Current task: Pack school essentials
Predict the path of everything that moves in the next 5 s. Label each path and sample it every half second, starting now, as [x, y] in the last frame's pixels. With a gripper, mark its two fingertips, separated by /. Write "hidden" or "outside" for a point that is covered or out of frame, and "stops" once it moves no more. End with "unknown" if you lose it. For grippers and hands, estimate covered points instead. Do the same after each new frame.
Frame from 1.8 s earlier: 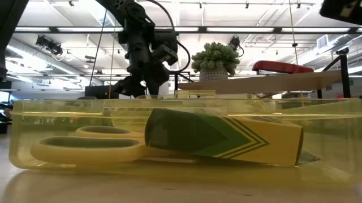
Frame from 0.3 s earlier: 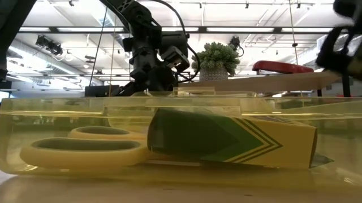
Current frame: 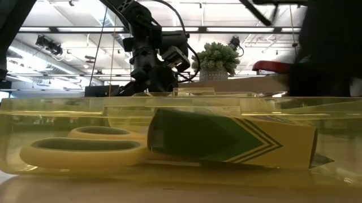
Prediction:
translucent yellow pencil case: [187, 136] [184, 135] [182, 129] [170, 117] [158, 105] [148, 97] [147, 96] [148, 97] [148, 97] [149, 102] [152, 110]
yellow-handled scissors: [136, 150] [135, 152] [141, 154] [139, 150] [137, 147] [130, 144] [131, 143] [133, 143] [134, 143] stops
green and yellow crayon box: [231, 138] [232, 139] [234, 139] [215, 134] [195, 130] [180, 129] [181, 129] stops
robot's left gripper: [148, 117]/[162, 108] [148, 116]/[161, 107] [145, 109]/[159, 97] [142, 102]/[156, 88] [139, 101]/[153, 87] [136, 100]/[151, 86] [139, 102]/[153, 88] [140, 105]/[154, 92] [141, 106]/[154, 93] [150, 102]/[163, 88] [156, 87]/[168, 73]
robot's right gripper: [301, 60]/[300, 63] [226, 98]/[226, 99] [291, 134]/[291, 134] [239, 140]/[239, 140] [224, 144]/[224, 144] [198, 140]/[198, 140] [209, 114]/[209, 114] [212, 25]/[212, 25] [182, 42]/[183, 43] [191, 56]/[191, 56] [210, 83]/[210, 83]

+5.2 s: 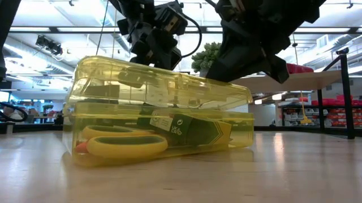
translucent yellow pencil case: [153, 113] [158, 121] [156, 123] [150, 123] [148, 123] [154, 123] [154, 123] [154, 123] [154, 123] [154, 123] [158, 123]
yellow-handled scissors: [138, 143] [144, 142] [147, 142] [140, 142] [139, 142] [146, 142] stops
green and yellow crayon box: [184, 129] [187, 129] [186, 129] [180, 129] [180, 129] [187, 129] [187, 129] [187, 129] [187, 129] [187, 129] [192, 130]
robot's left gripper: [156, 84]/[167, 70] [152, 82]/[163, 66] [163, 66]/[175, 46] [170, 55]/[181, 33] [168, 53]/[180, 33] [161, 49]/[171, 28] [128, 7]/outside [127, 30]/[141, 8] [119, 45]/[135, 25] [119, 47]/[134, 26] [109, 81]/[124, 64]
robot's right gripper: [207, 81]/[207, 82] [212, 101]/[212, 101] [209, 103]/[209, 104] [188, 71]/[188, 71] [183, 106]/[183, 106] [193, 43]/[193, 44] [230, 42]/[230, 42] [215, 54]/[215, 54] [208, 67]/[208, 67] [200, 89]/[200, 89] [205, 94]/[205, 94]

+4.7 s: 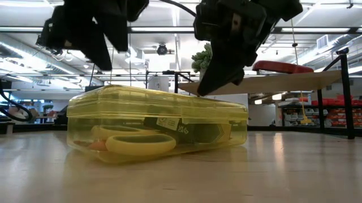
translucent yellow pencil case: [154, 123] [161, 123] [168, 124] [172, 124] [174, 124] [177, 123] stops
yellow-handled scissors: [146, 142] [146, 141] [147, 140] [150, 138] [154, 136] [158, 134] stops
green and yellow crayon box: [187, 129] [195, 130] [203, 132] [204, 131] [203, 131] [202, 130] [200, 130] [197, 130] [200, 130] stops
robot's left gripper: [110, 67]/[126, 48] [108, 84]/[123, 68] [115, 102]/[126, 93] [140, 106]/[149, 101] [140, 110]/[148, 106] [143, 110]/[151, 107] [146, 111]/[153, 108] [144, 111]/[151, 108] [142, 111]/[149, 108] [142, 111]/[149, 108] [141, 107]/[147, 104]
robot's right gripper: [200, 89]/[200, 89] [212, 101]/[212, 101] [227, 101]/[227, 101] [229, 101]/[229, 101] [212, 105]/[212, 105] [213, 108]/[213, 108] stops

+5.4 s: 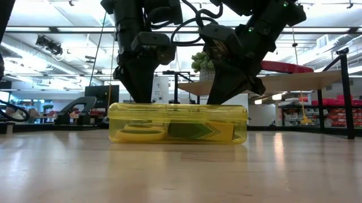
robot's left gripper: [142, 106]/[148, 103] [143, 106]/[149, 103] [142, 106]/[149, 102] [135, 83]/[141, 76] [132, 102]/[136, 98] [134, 107]/[138, 104] [136, 108]/[140, 106] [136, 108]/[140, 106] [134, 107]/[139, 105] [134, 107]/[139, 105] [147, 84]/[153, 79]

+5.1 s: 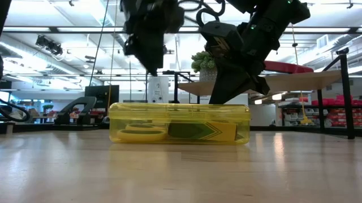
robot's left gripper: [154, 77]/[160, 70] [157, 67]/[162, 59] [156, 67]/[162, 60] [156, 67]/[162, 60] [155, 68]/[161, 61] [155, 68]/[161, 61] [155, 68]/[161, 61] [155, 68]/[161, 61] [155, 68]/[160, 61] [150, 49]/[152, 41] [141, 29]/[141, 28]
robot's right gripper: [216, 109]/[216, 109] [214, 107]/[214, 107] [210, 103]/[212, 104] [210, 91]/[215, 95] [206, 66]/[211, 73] [233, 73]/[239, 82] [225, 90]/[229, 96] [223, 94]/[227, 99] [221, 91]/[225, 97] [205, 22]/[209, 33] outside

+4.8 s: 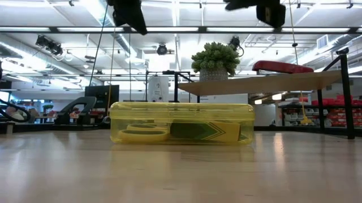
robot's left gripper: [146, 34]/[146, 33] [130, 22]/[130, 21] [107, 19]/[107, 19] [91, 28]/[91, 28] [83, 6]/[83, 6] outside outside outside outside outside outside
robot's right gripper: [222, 0]/[225, 8] outside outside outside outside outside outside outside outside outside outside

